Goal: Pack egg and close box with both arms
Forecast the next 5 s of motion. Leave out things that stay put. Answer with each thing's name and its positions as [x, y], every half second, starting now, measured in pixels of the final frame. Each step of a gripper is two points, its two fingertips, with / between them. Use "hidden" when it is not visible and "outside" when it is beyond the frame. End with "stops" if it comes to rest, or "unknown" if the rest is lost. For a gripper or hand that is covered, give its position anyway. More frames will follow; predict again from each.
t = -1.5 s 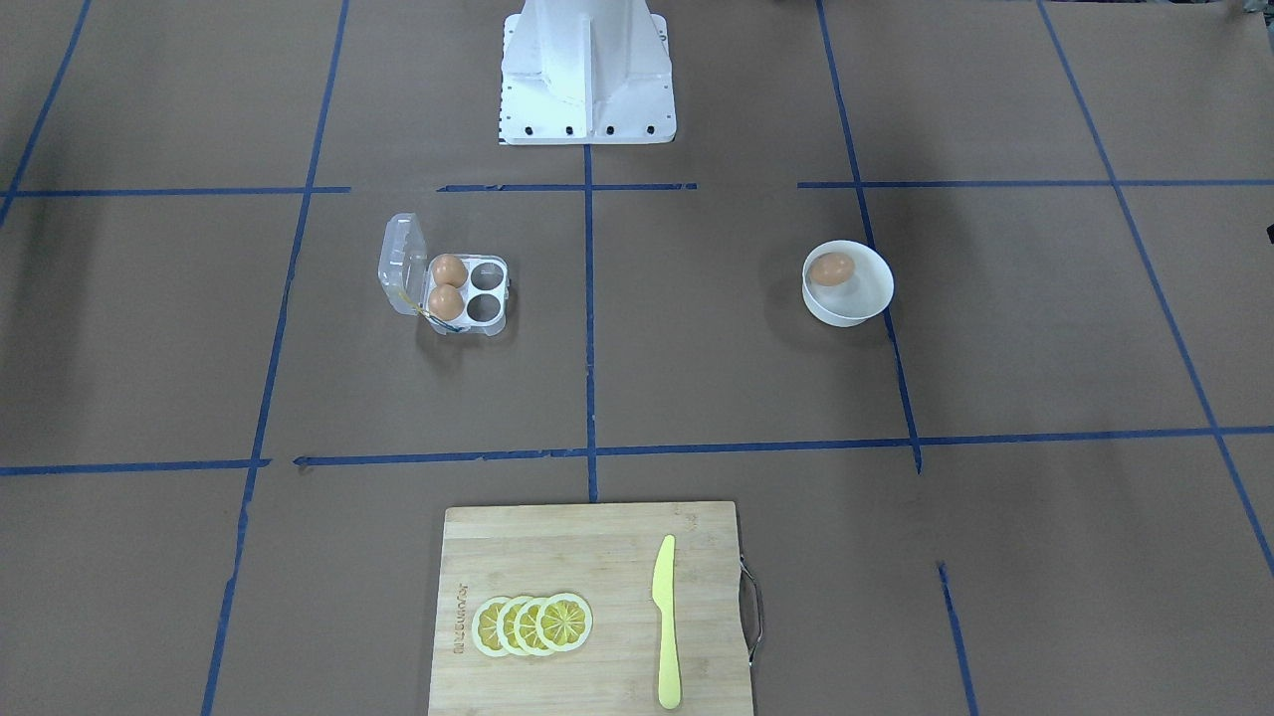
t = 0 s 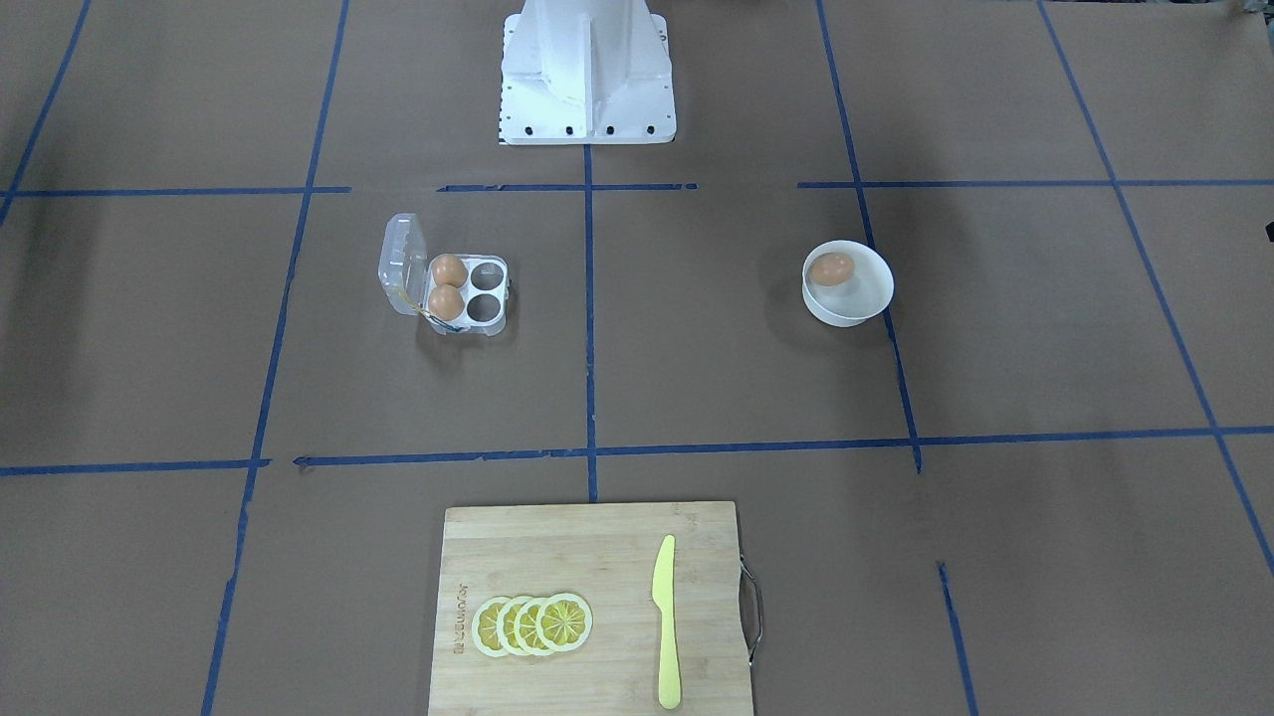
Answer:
robot's left gripper: outside/[1272, 236] outside/[1271, 237] outside/[1250, 235] [1194, 276]/[1132, 236] [1027, 290]/[976, 239] [907, 286]/[868, 235] [854, 265]/[832, 230] [847, 267]/[827, 230] [850, 286]/[829, 250] stops

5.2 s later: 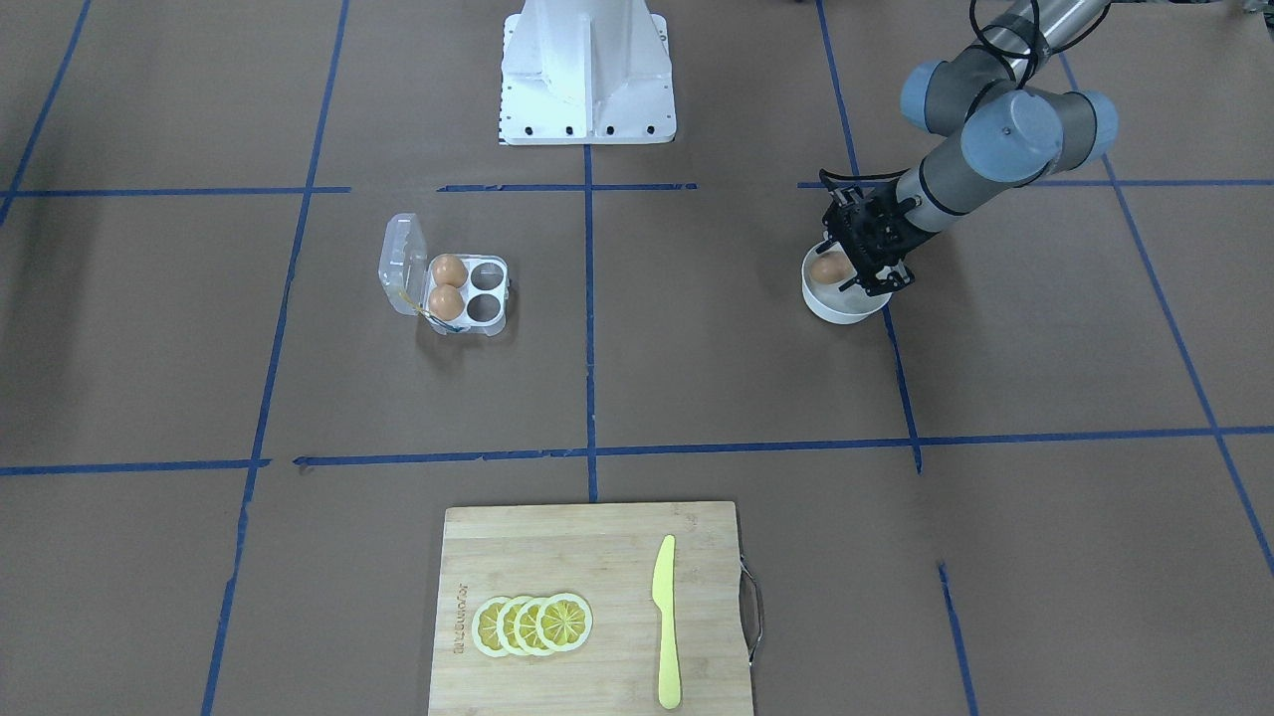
brown egg: [830, 268] [834, 274] [837, 279] [841, 282] [845, 283] [852, 288] [853, 292] [723, 281] [592, 269] [525, 261] [500, 255]
robot's left gripper: [844, 290]/[823, 256] [848, 296]/[827, 262] [851, 299]/[829, 266] [849, 298]/[831, 270] [852, 298]/[834, 271] [858, 298]/[839, 270] [869, 308]/[843, 283] [764, 307]/[734, 286] [604, 284]/[572, 270] [502, 259]/[467, 247] [493, 257]/[458, 245]

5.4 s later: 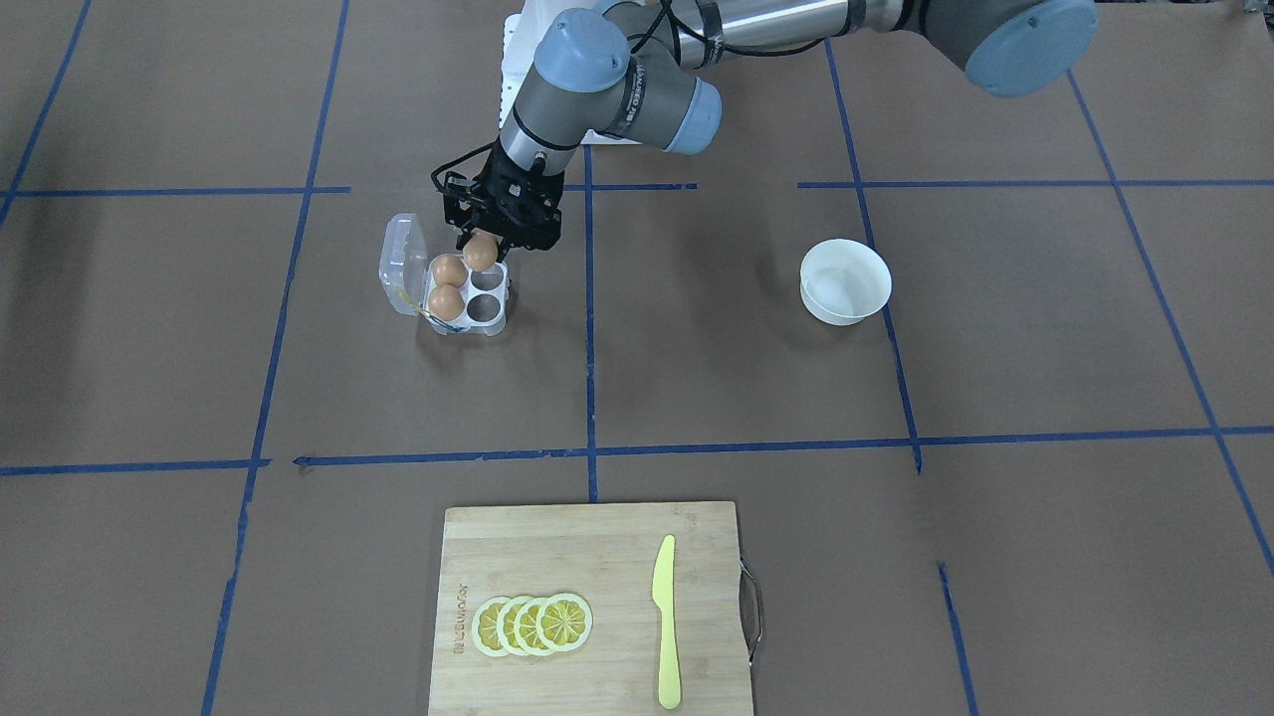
robot's left gripper: [494, 259]/[460, 247] [498, 267]/[459, 255] [503, 270]/[457, 255] [586, 307]/[541, 292] [718, 359]/[670, 340] [783, 389]/[734, 369] [813, 401]/[761, 380] [904, 393]/[851, 370] [1079, 364]/[997, 329] outside/[1215, 284] outside/[1258, 268]
robot's right gripper: outside outside outside outside [187, 326]/[121, 329] [401, 308]/[342, 311] [469, 281]/[405, 283] [374, 283]/[311, 279] [126, 287]/[54, 291] outside outside

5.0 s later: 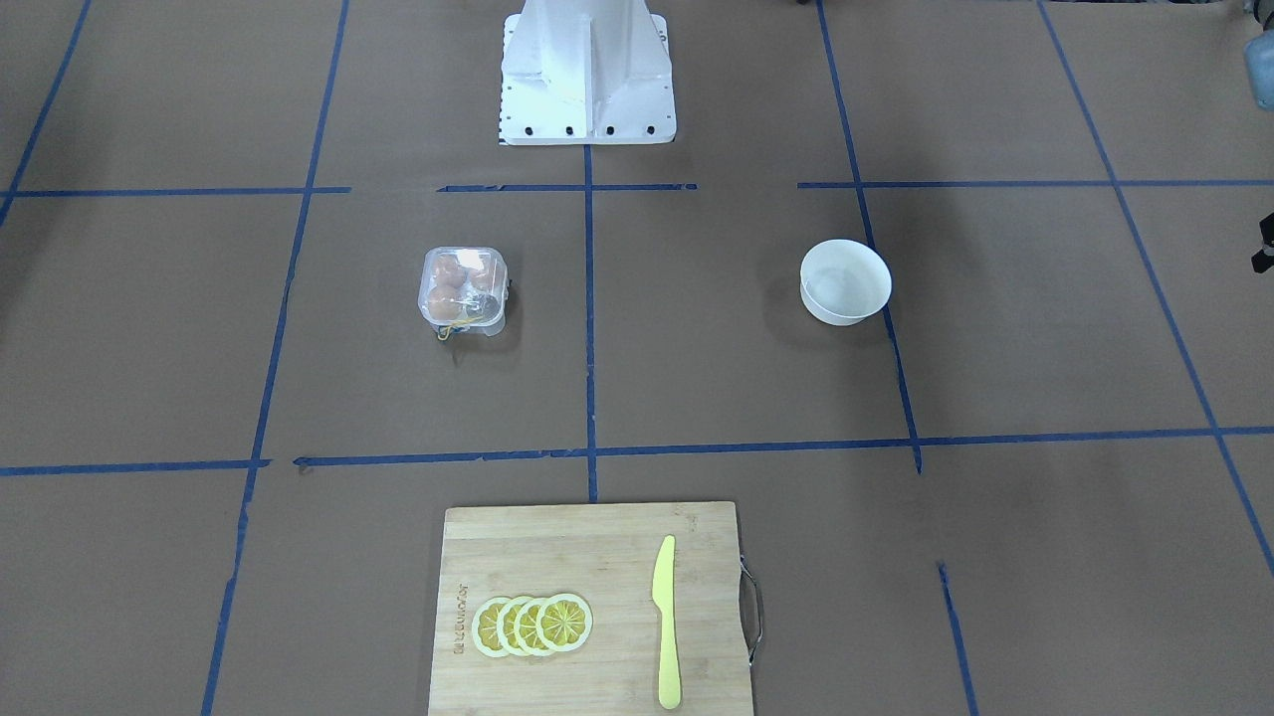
robot's left gripper: outside/[1258, 267] outside/[1265, 277] outside/[1265, 277] outside/[1255, 258] outside/[1251, 254] outside/[1250, 254] outside/[1249, 249] outside/[1263, 244] outside outside outside

